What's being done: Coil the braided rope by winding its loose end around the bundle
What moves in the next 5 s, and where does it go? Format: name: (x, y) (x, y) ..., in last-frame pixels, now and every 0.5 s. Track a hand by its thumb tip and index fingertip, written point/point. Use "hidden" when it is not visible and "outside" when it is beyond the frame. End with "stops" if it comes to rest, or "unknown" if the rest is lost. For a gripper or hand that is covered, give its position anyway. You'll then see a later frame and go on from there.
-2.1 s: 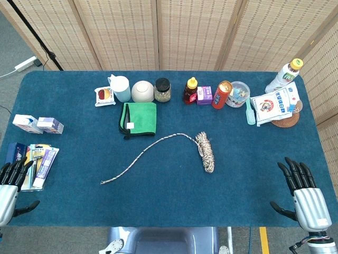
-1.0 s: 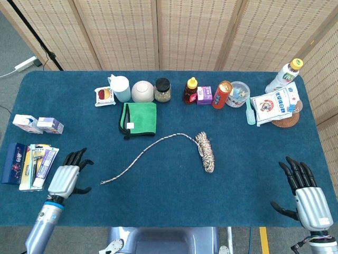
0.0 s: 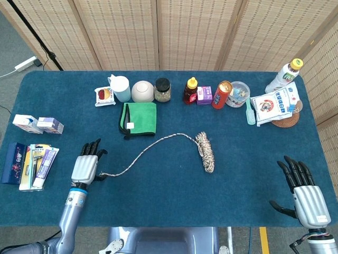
left robot hand: (107, 176)/(107, 153) (108, 175)/(108, 154) (111, 179)/(113, 164) (113, 175)/(115, 165) (113, 174)/(113, 167) (114, 173)/(113, 169) (113, 171)/(113, 168) (112, 170)/(113, 167) (113, 170)/(113, 168) (112, 169)/(112, 167) (109, 167)/(110, 164)

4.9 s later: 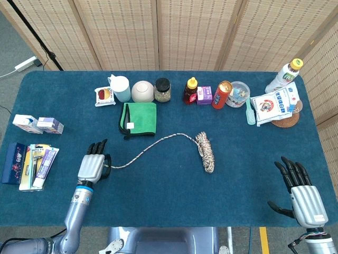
braided rope bundle: (185, 150) (185, 150) (183, 150) (182, 150) (181, 150) (180, 150) (180, 151) (179, 150) stops
left robot hand: (110, 168)/(110, 165) (107, 162)/(107, 160) (99, 149)/(99, 147) (97, 144)/(97, 142) (94, 142)/(94, 140) stops
right robot hand: (268, 202)/(275, 162) (267, 202)/(274, 162) (254, 196)/(254, 157) (226, 176)/(223, 136) (204, 168)/(203, 128) (203, 170)/(203, 134) (209, 167)/(212, 133) (217, 160)/(218, 126) (211, 165)/(212, 135) (211, 163)/(211, 144) (210, 162)/(210, 145)

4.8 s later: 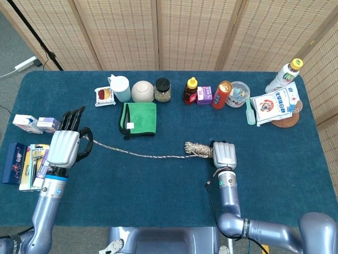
braided rope bundle: (178, 151) (175, 152) (172, 152) (168, 157) (166, 164) (164, 173) (163, 170) (167, 155) (174, 139) (174, 135) (175, 139)
left robot hand: (92, 141)/(92, 139) (92, 140)/(92, 138) (95, 134)/(95, 131) (106, 116)/(106, 113) (119, 99)/(118, 96) (129, 95)/(129, 92) (131, 102)/(131, 99) (131, 116)/(130, 113) (134, 132)/(134, 129) (145, 142)/(145, 138) (163, 145)/(162, 141)
right robot hand: (211, 161)/(211, 144) (208, 162)/(207, 145) (202, 164)/(200, 147) (195, 173)/(192, 156) (190, 182)/(186, 166) (184, 192)/(179, 176) (179, 189)/(176, 172) (180, 170)/(180, 153) (184, 151)/(187, 135) (183, 146)/(187, 131) (182, 149)/(186, 135)

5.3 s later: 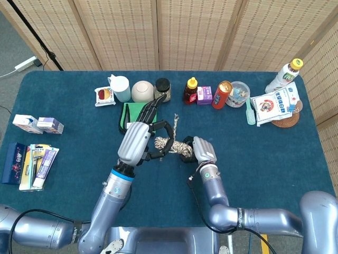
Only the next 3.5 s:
braided rope bundle: (174, 145) (169, 155) (162, 170) (158, 172) (158, 158) (165, 141) (177, 127) (183, 120)
left robot hand: (173, 139)/(172, 135) (174, 115)/(174, 111) (161, 101)/(160, 97) (151, 109)/(150, 106) (144, 118)/(144, 115) (143, 128)/(143, 125) (143, 136)/(143, 133) (142, 139)/(142, 136)
right robot hand: (181, 156)/(184, 141) (177, 170)/(178, 154) (173, 187)/(170, 171) (170, 187)/(165, 170) (170, 172)/(167, 155) (174, 155)/(176, 138) (184, 139)/(189, 125) (190, 132)/(195, 119)

